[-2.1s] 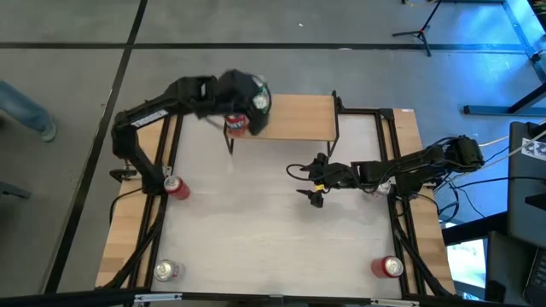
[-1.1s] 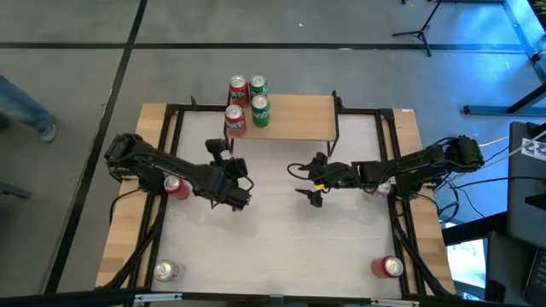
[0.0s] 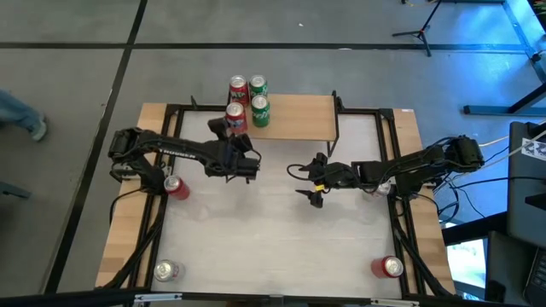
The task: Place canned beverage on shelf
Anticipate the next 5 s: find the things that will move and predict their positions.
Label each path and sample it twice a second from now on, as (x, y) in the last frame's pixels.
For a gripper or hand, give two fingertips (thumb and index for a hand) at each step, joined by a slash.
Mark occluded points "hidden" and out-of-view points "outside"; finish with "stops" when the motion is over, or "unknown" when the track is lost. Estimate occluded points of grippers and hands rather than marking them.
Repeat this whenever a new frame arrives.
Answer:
robot's left gripper: (226, 117)/(233, 132) (226, 119)/(233, 136) (231, 119)/(238, 135) (231, 112)/(238, 128) (233, 118)/(240, 135) (234, 163)/(240, 185) (258, 187)/(260, 208) stops
robot's right gripper: (296, 190)/(299, 170) (296, 190)/(299, 170) (296, 190)/(299, 170) (296, 189)/(299, 170) (296, 189)/(299, 170) (295, 191)/(298, 172) (298, 194)/(301, 174) (334, 190)/(341, 172) (367, 189)/(381, 174) (373, 194)/(388, 179) (370, 197)/(384, 182)

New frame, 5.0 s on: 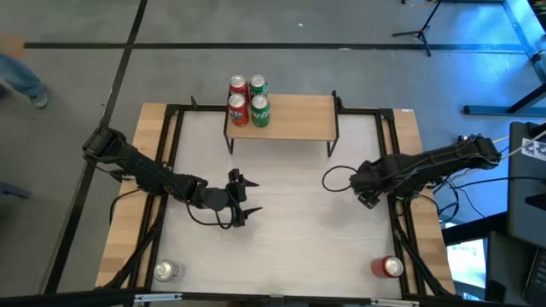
silver soda can: hidden hidden (359, 193) hidden hidden hidden hidden hidden hidden hidden (299, 173)
robot's right gripper: (370, 197)/(384, 182) (369, 199)/(379, 187) (351, 201)/(356, 186) (334, 200)/(333, 184) (320, 203)/(314, 187) (319, 205)/(312, 184) (313, 204)/(317, 181) (307, 206)/(311, 184) (309, 208)/(313, 187) (309, 207)/(311, 191) (303, 177)/(306, 159)

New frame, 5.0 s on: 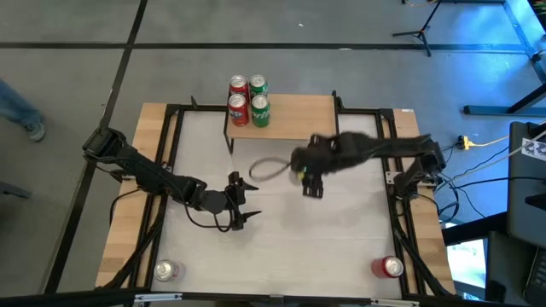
silver soda can: (299, 173) (294, 148) (289, 124) (284, 99) (283, 100) (285, 101) stops
human hand: outside outside outside (329, 305)/(324, 290) (327, 305)/(321, 286) (325, 304)/(317, 282) (323, 302)/(315, 279) (330, 304)/(325, 288) (342, 305)/(344, 302) (340, 305)/(340, 301) (338, 305)/(336, 300)
robot's left gripper: (259, 189)/(262, 211) (259, 188)/(261, 209) (262, 179)/(264, 200) stops
robot's right gripper: (303, 177)/(306, 159) (305, 120)/(312, 104) (294, 105)/(299, 90) (289, 103)/(293, 88) (287, 105)/(290, 90) (285, 105)/(289, 89) (283, 103)/(287, 85) (288, 99)/(292, 80) (303, 110)/(307, 97) (304, 110)/(307, 103) (297, 111)/(300, 104)

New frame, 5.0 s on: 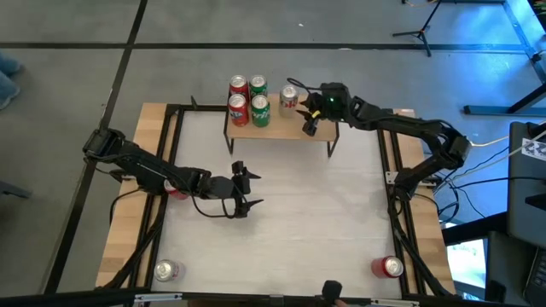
silver soda can: (288, 101) (284, 99) (279, 98) stops
human hand: (338, 305)/(336, 300) (332, 305)/(329, 296) (329, 305)/(324, 293) outside outside outside outside outside outside outside outside
robot's left gripper: (262, 178)/(263, 199) (262, 178)/(263, 199) (262, 178)/(263, 199) (262, 178)/(263, 199) (262, 178)/(263, 199) (262, 178)/(264, 199) (262, 178)/(263, 199) (265, 178)/(267, 199) (266, 193)/(265, 215) (259, 216)/(258, 240) (221, 241)/(226, 264)
robot's right gripper: (297, 111)/(300, 104) (291, 107)/(294, 101) (287, 104)/(291, 97) (286, 109)/(289, 102) (274, 116)/(277, 108) (270, 117)/(272, 110) (267, 118)/(269, 111) (276, 127)/(278, 120) (302, 182)/(301, 174) (310, 228)/(307, 219) (305, 250)/(302, 241)

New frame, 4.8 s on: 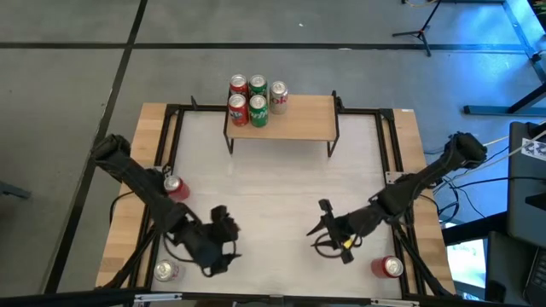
silver soda can: (169, 270) hidden hidden hidden hidden hidden hidden (238, 238) hidden hidden hidden
robot's left gripper: (240, 231)/(241, 255) (190, 255)/(200, 274) (156, 259)/(171, 274) (159, 263)/(172, 280) (162, 264)/(172, 282) (164, 264)/(172, 279) (182, 256)/(188, 273) (222, 233)/(224, 253) (246, 186)/(246, 205) (244, 135)/(245, 153) (273, 124)/(273, 142)
robot's right gripper: (310, 244)/(307, 235) (300, 254)/(297, 245) (297, 258)/(293, 249) (297, 258)/(293, 249) (297, 258)/(293, 249) (297, 258)/(293, 249) (298, 257)/(295, 248) (308, 247)/(305, 238) (313, 235)/(311, 226) (303, 207)/(304, 198) (300, 189)/(301, 181)

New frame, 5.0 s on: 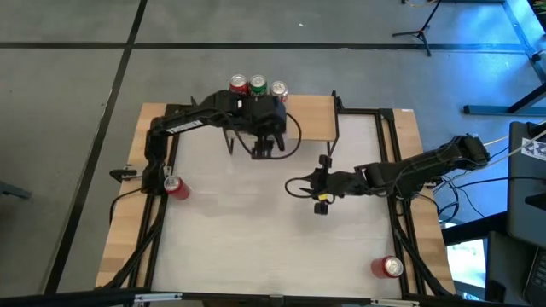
robot's left gripper: (273, 124)/(273, 142) (266, 159)/(264, 176) (267, 180)/(264, 195) (271, 179)/(268, 196) (271, 178)/(268, 196) (264, 170)/(261, 189) (247, 175)/(246, 195) (247, 182)/(247, 202) stops
robot's right gripper: (300, 189)/(301, 181) (304, 188)/(306, 181) (305, 192)/(306, 185) (304, 192)/(305, 185) (304, 192)/(305, 185) (302, 195)/(304, 184) (281, 202)/(283, 179) (265, 196)/(269, 174) stops

